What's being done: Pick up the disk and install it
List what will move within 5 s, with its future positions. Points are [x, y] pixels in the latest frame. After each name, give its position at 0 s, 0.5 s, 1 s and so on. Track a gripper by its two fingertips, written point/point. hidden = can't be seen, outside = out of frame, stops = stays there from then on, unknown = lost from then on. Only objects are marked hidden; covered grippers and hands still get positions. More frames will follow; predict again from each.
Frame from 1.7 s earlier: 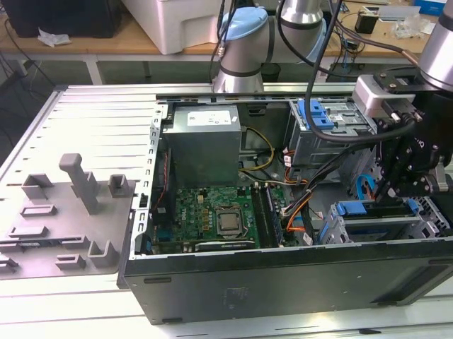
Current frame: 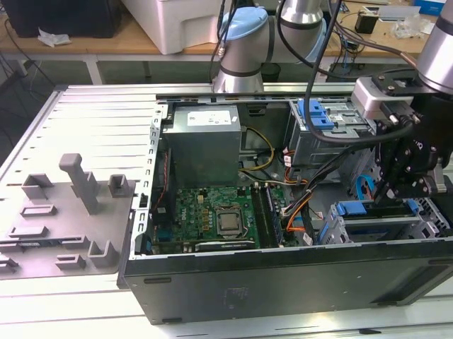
gripper: [382, 198]/[384, 202] [382, 199]/[384, 202] [382, 199]/[384, 202] [382, 199]/[384, 202] [382, 199]/[384, 202] [382, 199]/[384, 203] [382, 199]/[384, 203] [382, 198]/[384, 202] [381, 190]/[389, 205] [382, 186]/[392, 204] [383, 183]/[394, 201]

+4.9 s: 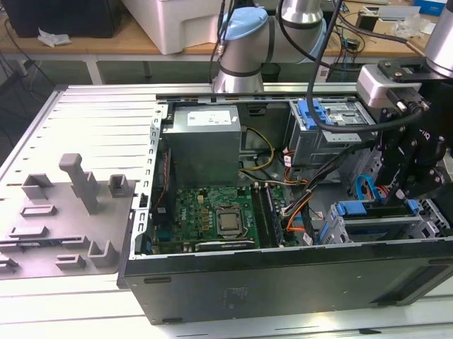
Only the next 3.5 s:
gripper: [383, 184]/[394, 202] [384, 180]/[395, 199] [383, 178]/[394, 196] [382, 175]/[392, 193] [377, 170]/[387, 188] [373, 166]/[383, 183] [372, 171]/[375, 177] [370, 173]/[370, 174]

